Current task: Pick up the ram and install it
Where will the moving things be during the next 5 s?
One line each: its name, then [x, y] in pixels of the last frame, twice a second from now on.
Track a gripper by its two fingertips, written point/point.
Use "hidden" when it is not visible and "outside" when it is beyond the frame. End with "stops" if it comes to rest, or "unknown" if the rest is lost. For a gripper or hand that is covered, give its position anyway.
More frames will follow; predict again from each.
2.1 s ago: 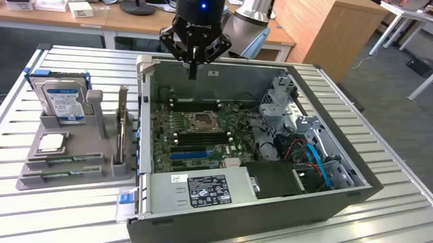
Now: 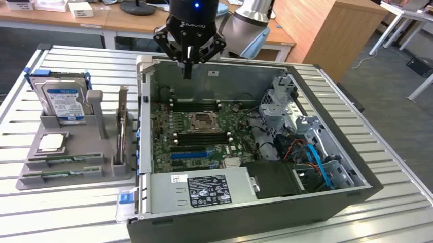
gripper: [195, 74]/[195, 74] [192, 74]/[191, 74] [188, 74]/[188, 74] [186, 74]/[186, 74] [183, 74]/[183, 74] [182, 74]/[181, 74] [181, 74]/[181, 74] [180, 74]/[180, 74] [180, 74]/[179, 74] stops

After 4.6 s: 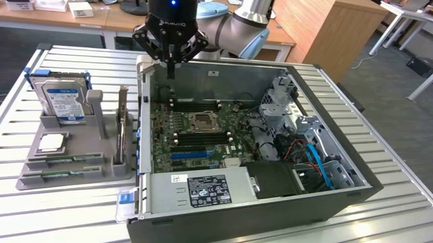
gripper: [178, 74]/[178, 74] [176, 74]/[175, 74] [167, 74]/[166, 74] [158, 74]/[157, 73] [152, 73]/[151, 73] [143, 73]/[143, 73] [132, 73]/[132, 73] [124, 73]/[124, 72] [117, 72]/[116, 72] [110, 72]/[110, 72] [106, 72]/[106, 72]

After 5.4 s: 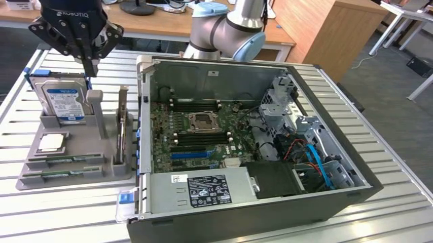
gripper: [106, 72]/[105, 72] [106, 72]/[105, 72] [105, 72]/[105, 72] [103, 72]/[102, 72] [100, 72]/[100, 72] [100, 72]/[100, 72] [98, 75]/[98, 75] [97, 78]/[96, 78] stops

